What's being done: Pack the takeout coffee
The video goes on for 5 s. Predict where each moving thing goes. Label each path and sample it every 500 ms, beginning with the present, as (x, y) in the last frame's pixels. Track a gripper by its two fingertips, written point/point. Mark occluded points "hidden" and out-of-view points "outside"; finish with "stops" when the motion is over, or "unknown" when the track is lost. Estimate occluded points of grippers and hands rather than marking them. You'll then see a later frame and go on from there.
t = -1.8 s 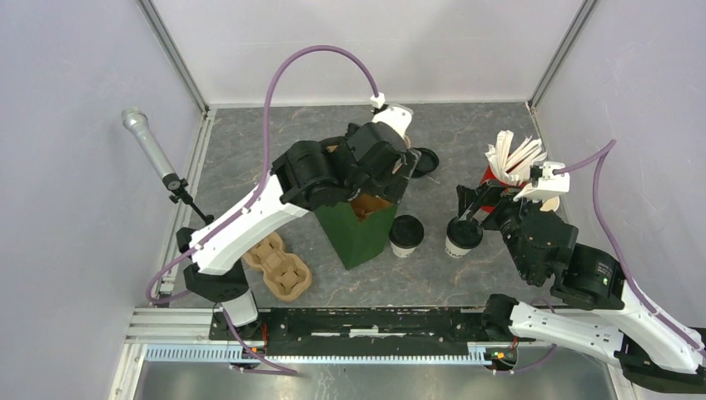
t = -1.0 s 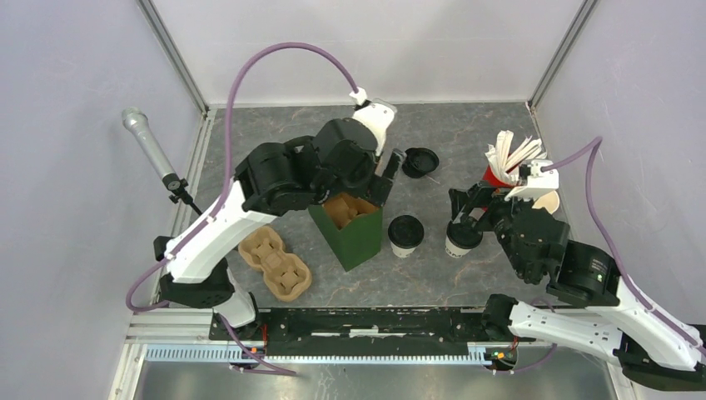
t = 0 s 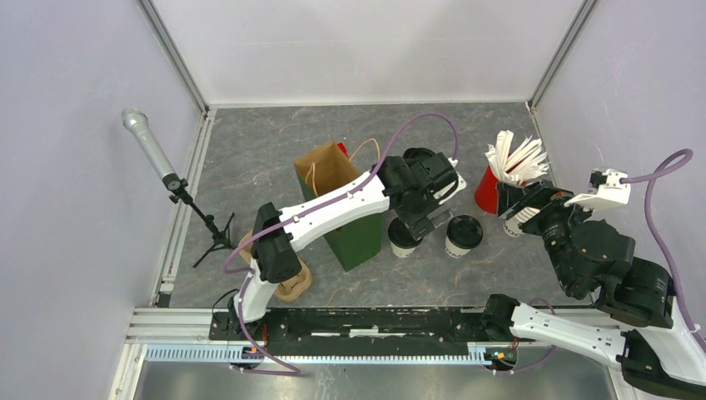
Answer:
white coffee cup with black lid: (405, 235) (405, 235) (405, 235) (408, 232) (418, 205) (384, 150) (335, 136) (323, 153) (318, 158) stops
robot's left gripper: (399, 205)/(418, 233) (398, 217)/(415, 244) (399, 219)/(415, 244) (402, 216)/(418, 239) (405, 194)/(428, 216) (356, 138)/(389, 156) (304, 134)/(340, 144) (290, 153)/(324, 162) stops
robot's right gripper: (499, 181)/(535, 189) (499, 179)/(535, 188) (498, 179)/(536, 187) (492, 180)/(530, 188) (473, 187)/(509, 191) (433, 193)/(465, 190) (378, 180)/(405, 188) (353, 192)/(376, 207) (353, 204)/(376, 220) (355, 192)/(377, 210) (347, 207)/(368, 225)

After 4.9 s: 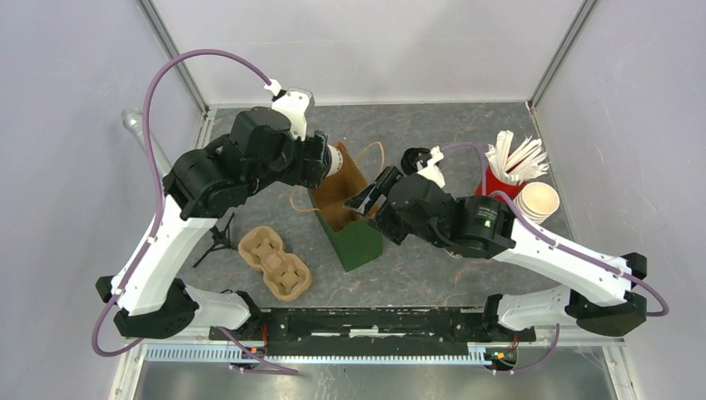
green paper bag: (346, 208) (345, 208) (343, 207) (344, 203) (344, 202) (344, 203) (344, 203) (338, 197) (353, 197) (371, 191) (375, 183)
white coffee cup with black lid: (321, 159) (319, 160) (307, 159) (302, 143) (307, 136) (310, 149) (310, 148) (311, 140) (323, 151) (337, 163) (333, 156)
brown pulp cup carrier: (345, 217) (345, 217) (345, 217) (347, 212) (347, 211) (347, 211) (347, 211) (345, 202) (361, 197) (379, 191) (382, 188)
robot's left gripper: (291, 155)/(324, 166) (289, 157)/(322, 167) (277, 155)/(311, 166) (266, 141)/(302, 151) (275, 133)/(311, 144) (278, 145)/(312, 157) (278, 145)/(312, 156) (277, 141)/(311, 153) (292, 142)/(324, 157) (313, 160)/(341, 177) (307, 152)/(337, 167)
robot's right gripper: (347, 203)/(369, 221) (346, 212)/(366, 230) (346, 211)/(362, 223) (369, 197)/(372, 198) (371, 187)/(385, 190) (369, 204)/(384, 213) (362, 194)/(378, 206) (371, 197)/(372, 197) (390, 183)/(390, 183) (412, 184)/(416, 185) (413, 178)/(414, 178)

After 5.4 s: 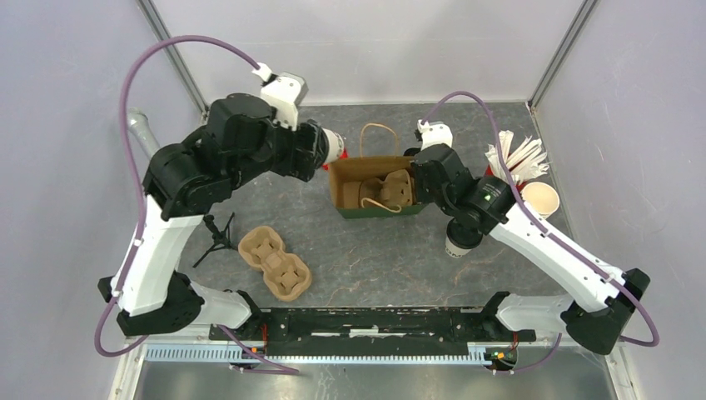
green paper bag: (376, 187) (377, 180) (390, 174) (375, 192) (377, 200) (385, 210) (382, 204) (382, 210) (382, 215) (377, 213) (373, 211)
white coffee cup with black lid: (319, 146) (296, 133) (298, 133) (323, 162) (345, 191) (358, 212) (355, 206) hidden hidden hidden hidden
brown pulp cup carrier: (385, 191) (389, 180) (397, 183) (376, 197) (375, 200) (375, 204) (374, 202) hidden hidden hidden hidden
robot's left gripper: (287, 141)/(320, 154) (264, 132)/(300, 143) (267, 132)/(303, 142) (291, 155)/(321, 172) (318, 177)/(339, 202) (334, 196)/(352, 222) (330, 187)/(349, 214) (348, 196)/(362, 227) (351, 199)/(363, 231) (348, 198)/(357, 230) (350, 201)/(355, 231)
robot's right gripper: (419, 181)/(419, 181) (414, 168)/(414, 168) (420, 169)/(420, 169) (415, 193)/(415, 193) (412, 196)/(412, 196) (421, 196)/(431, 193) (420, 192)/(421, 192) (411, 198)/(419, 195) (420, 202)/(427, 201) (415, 210)/(415, 210) (417, 211)/(417, 211)

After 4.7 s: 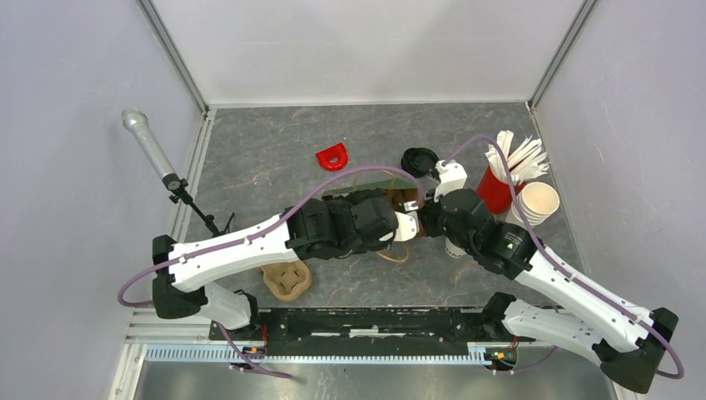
robot's left gripper: (350, 199)/(357, 230) (350, 205)/(353, 235) (354, 206)/(357, 235) (355, 205)/(355, 234) (355, 202)/(354, 231) (353, 198)/(353, 226) (351, 196)/(349, 224) (351, 198)/(348, 226) (353, 196)/(352, 224) (350, 193)/(350, 220) (345, 190)/(346, 216)
robot's right gripper: (418, 211)/(418, 211) (416, 211)/(416, 211) (415, 221)/(419, 220) (416, 221)/(416, 221) stops

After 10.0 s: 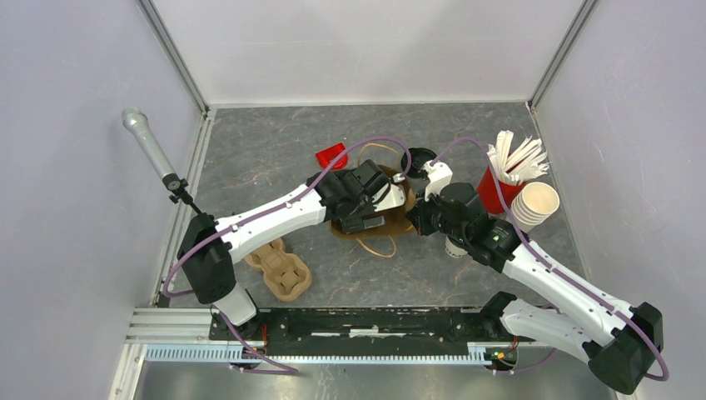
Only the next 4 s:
robot's left gripper: (342, 188)/(351, 219) (341, 190)/(351, 221) (344, 199)/(351, 222) (343, 197)/(352, 221) (344, 199)/(354, 221) (343, 200)/(354, 222) (344, 195)/(360, 219) (334, 176)/(359, 204) (312, 162)/(346, 181)

